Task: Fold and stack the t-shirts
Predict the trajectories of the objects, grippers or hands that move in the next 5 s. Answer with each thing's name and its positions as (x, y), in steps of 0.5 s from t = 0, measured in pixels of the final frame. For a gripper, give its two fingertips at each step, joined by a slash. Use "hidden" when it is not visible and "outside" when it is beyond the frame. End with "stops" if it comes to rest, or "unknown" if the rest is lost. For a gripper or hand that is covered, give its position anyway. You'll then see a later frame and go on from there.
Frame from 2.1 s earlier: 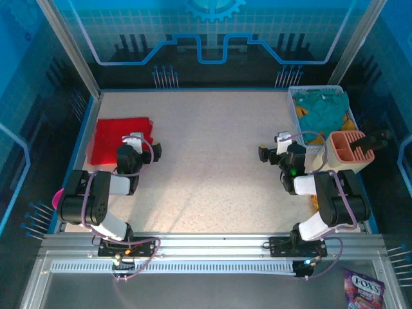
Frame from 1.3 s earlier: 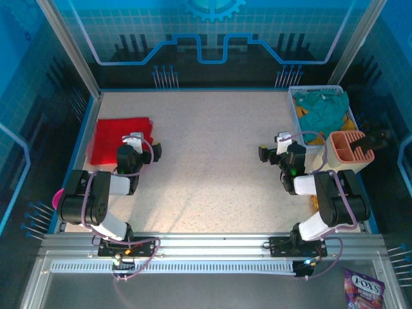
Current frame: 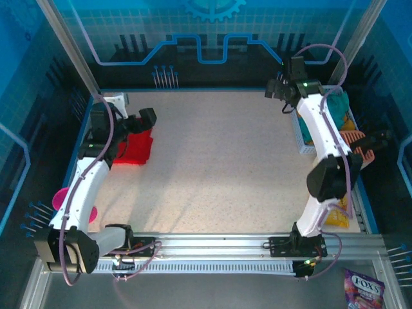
teal t-shirt: (322, 113) (322, 113) (322, 113) (322, 113) (322, 113) (321, 111) (302, 104) (244, 113) (194, 145) (208, 159) (207, 160)
robot's left gripper: (130, 117)/(152, 112) (145, 130)/(166, 128) (150, 133)/(170, 132) (159, 137)/(180, 139) (161, 137)/(182, 141) (163, 138)/(184, 142) (162, 139)/(183, 141) (157, 141)/(178, 139) (151, 148)/(172, 144) (157, 158)/(170, 153) (173, 167)/(183, 159)
robot's right gripper: (273, 91)/(297, 96) (291, 97)/(307, 103) (305, 110)/(316, 116) (308, 117)/(318, 123) (308, 119)/(316, 124) (309, 119)/(310, 119) (304, 80)/(304, 81) (214, 73)/(214, 73) (241, 126)/(241, 125) (250, 150)/(273, 149) (240, 178)/(261, 179)

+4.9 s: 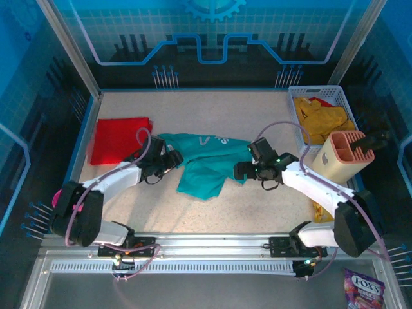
teal t-shirt: (207, 160) (207, 160) (199, 152) (186, 151) (183, 155) (186, 160) (207, 156) (213, 159) (217, 160) (217, 159) (225, 159)
robot's left gripper: (169, 167)/(180, 160) (180, 167)/(187, 161) (183, 142)/(184, 142) (176, 138)/(176, 138) (177, 142)/(177, 141) (172, 134)/(172, 134) (162, 141)/(167, 138) (158, 151)/(173, 141) (153, 163)/(168, 153) (149, 169)/(163, 160) (162, 163)/(172, 157)
robot's right gripper: (239, 172)/(261, 172) (234, 178)/(252, 182) (255, 166)/(256, 166) (234, 166)/(253, 169) (202, 170)/(220, 172) (215, 168)/(215, 168) (263, 133)/(263, 133) (242, 162)/(262, 162) (220, 197)/(237, 192) (222, 194)/(225, 192) (265, 184)/(266, 184)

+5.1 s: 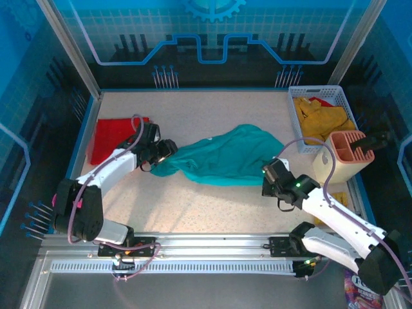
teal t-shirt: (227, 159) (229, 161) (226, 159) (221, 155) (222, 153) (223, 151) (228, 148) (241, 144) (239, 143) (236, 143) (235, 142)
robot's left gripper: (166, 157)/(175, 150) (163, 164)/(175, 157) (168, 166)/(176, 162) (170, 108)/(171, 108) (161, 141)/(170, 132) (169, 177)/(177, 171) (175, 172)/(184, 166) (211, 141)/(219, 135) (197, 157)/(206, 153) (202, 172)/(209, 170) (208, 163)/(210, 162)
robot's right gripper: (272, 185)/(272, 185) (272, 189)/(273, 189) (271, 189)/(271, 189) (276, 191)/(277, 191) (276, 191)/(277, 191) (272, 182)/(272, 182) (275, 180)/(275, 181) (278, 179)/(278, 179) stops

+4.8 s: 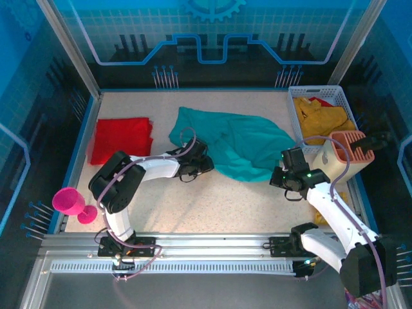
teal t-shirt: (236, 143) (235, 142) (227, 153) (225, 155) (224, 155) (224, 155) (224, 155) (223, 155) (223, 156) (221, 161) (216, 172)
robot's left gripper: (205, 168)/(211, 166) (200, 159)/(200, 159) (184, 168)/(184, 168) (204, 162)/(215, 173) (184, 187)/(198, 187) (196, 188)/(203, 180) (198, 187)/(204, 179) (196, 193)/(201, 184) (203, 186)/(204, 185) (171, 186)/(172, 186) (151, 215)/(154, 211)
robot's right gripper: (277, 178)/(277, 178) (281, 178)/(281, 178) (279, 180)/(279, 180) (279, 180)/(279, 180) (278, 181)/(279, 181) (278, 182)/(278, 182) (278, 183)/(278, 183) (278, 182)/(278, 183) (278, 182)/(278, 183) (278, 188)/(279, 188) (278, 196)/(289, 200)

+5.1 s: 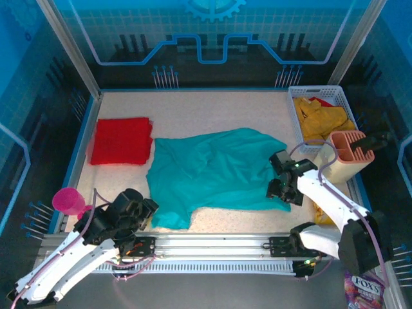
teal t-shirt: (215, 174) (215, 175) (215, 175) (215, 175) (215, 175) (215, 175) (215, 174) (213, 171) (213, 169) (213, 167) (214, 165)
robot's left gripper: (151, 217)/(156, 208) (169, 191)/(175, 185) (193, 174)/(197, 170) (191, 177)/(198, 171) (189, 180)/(195, 174) (190, 175)/(195, 172) (191, 158)/(191, 158) (184, 114)/(184, 114) (177, 98)/(179, 97) (172, 109)/(180, 100) (168, 155)/(177, 147)
robot's right gripper: (273, 196)/(292, 201) (260, 175)/(283, 180) (257, 171)/(277, 177) (254, 172)/(274, 177) (251, 180)/(270, 186) (252, 183)/(270, 189) (252, 183)/(270, 189) (252, 183)/(270, 189) (251, 182)/(270, 188) (256, 172)/(277, 178) (249, 153)/(269, 159)

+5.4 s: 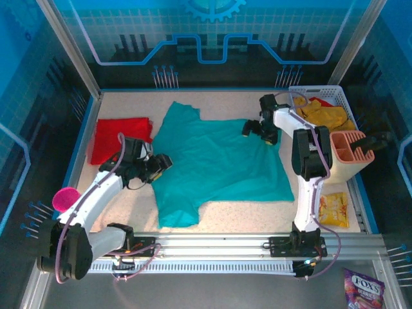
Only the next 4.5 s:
teal t-shirt: (214, 163) (214, 160) (213, 158) (213, 158) (213, 158) (213, 158) (213, 157) stops
robot's left gripper: (161, 173)/(171, 165) (160, 188)/(169, 181) (160, 215)/(170, 208) (165, 226)/(174, 220) (167, 224)/(174, 219) (171, 220)/(174, 219) (167, 207)/(167, 207) (165, 195)/(165, 195) (163, 189)/(163, 189) (164, 188)/(164, 188)
robot's right gripper: (246, 136)/(265, 142) (250, 133)/(270, 140) (270, 166)/(290, 175) (284, 181)/(301, 193) (286, 184)/(296, 191) (289, 188)/(289, 188) (286, 186)/(286, 187) (278, 180)/(287, 187) (281, 185)/(294, 194) (283, 191)/(292, 197)

